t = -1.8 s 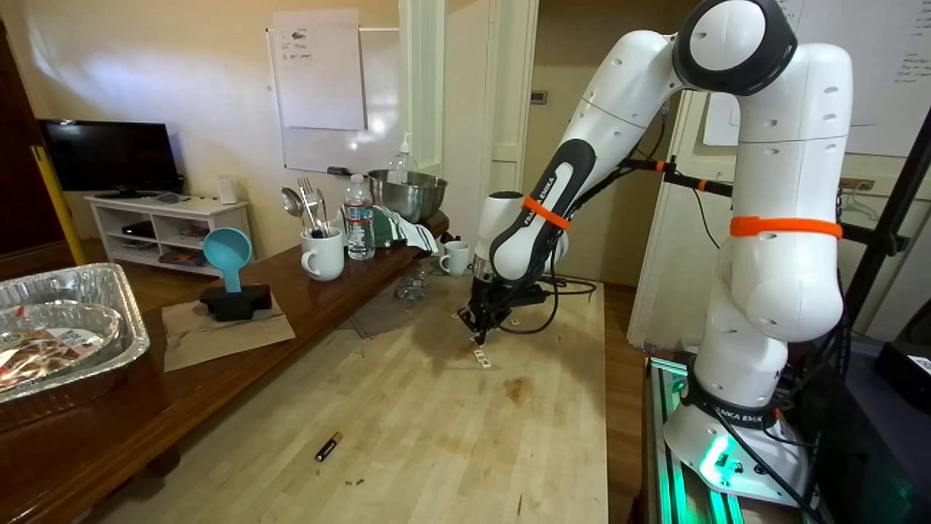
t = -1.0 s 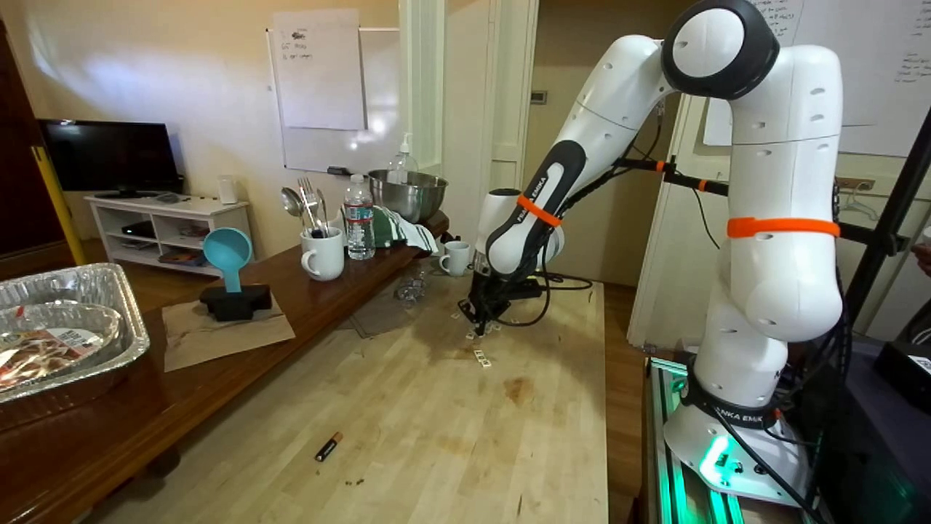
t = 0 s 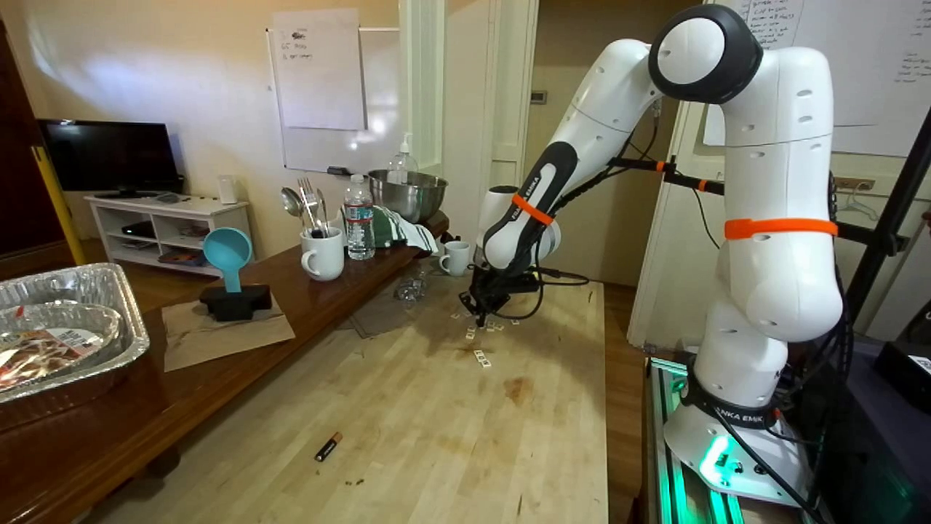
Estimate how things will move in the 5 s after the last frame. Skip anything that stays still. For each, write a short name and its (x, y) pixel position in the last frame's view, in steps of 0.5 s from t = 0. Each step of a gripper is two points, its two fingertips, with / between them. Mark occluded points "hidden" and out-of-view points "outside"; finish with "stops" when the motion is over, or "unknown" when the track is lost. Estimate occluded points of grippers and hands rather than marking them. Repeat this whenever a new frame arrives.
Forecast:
gripper: (480, 325)/(479, 325) (473, 320)/(473, 320) (468, 329)/(468, 329) (470, 333)/(470, 333) (476, 326)/(476, 326) (474, 323)/(474, 323) (468, 320)/(467, 320) (471, 328)/(471, 328) (474, 333)/(474, 333) (479, 338)/(479, 338) (483, 344)/(482, 344)

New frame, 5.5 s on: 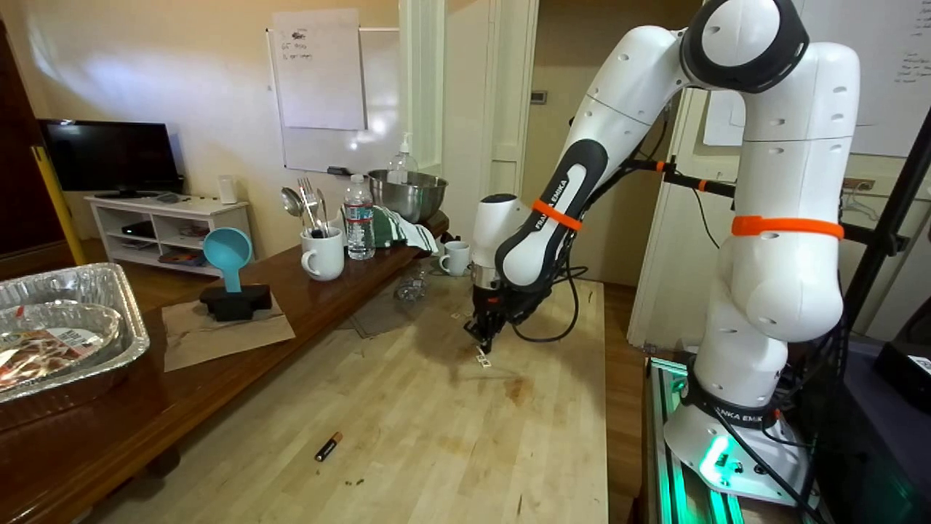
small white letter tile: (479, 354) (476, 352) (476, 352) (476, 352) (475, 351) (469, 344) (463, 337) stops
gripper: (485, 351)/(485, 351) (483, 348)/(482, 348) (478, 344)/(478, 344) (476, 346)/(475, 346) (472, 348)/(472, 348) (463, 337)/(463, 338) (461, 329)/(461, 329) (465, 320)/(465, 320) (480, 319)/(480, 319) stops

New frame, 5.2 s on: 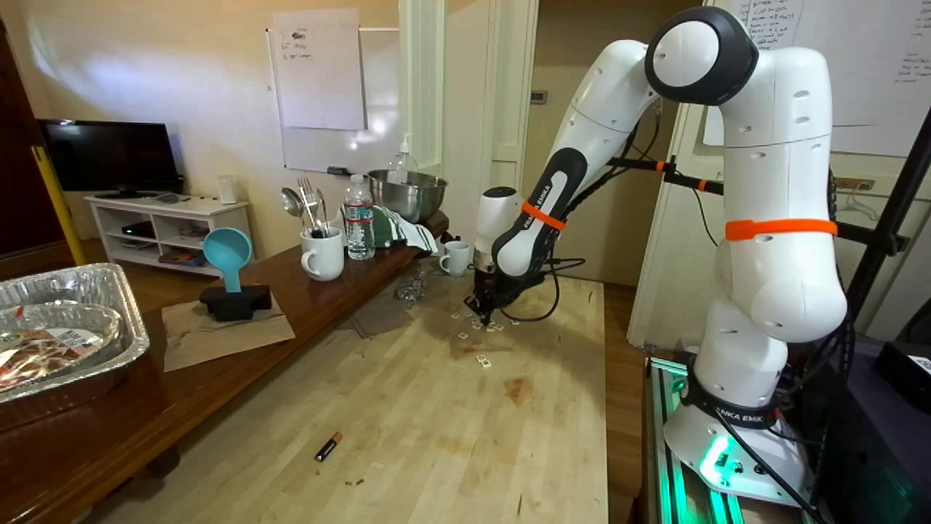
small white letter tile: (483, 326) (482, 331) (480, 337) (479, 342) (479, 350) stops
gripper: (485, 323)/(484, 323) (482, 327)/(481, 327) (485, 333)/(484, 333) (482, 340)/(482, 340) (481, 347)/(481, 347) (480, 350)/(480, 350) (480, 350)/(480, 351) (480, 352)/(480, 352) (483, 353)/(483, 353) (478, 349)/(478, 350) (475, 344)/(475, 344)

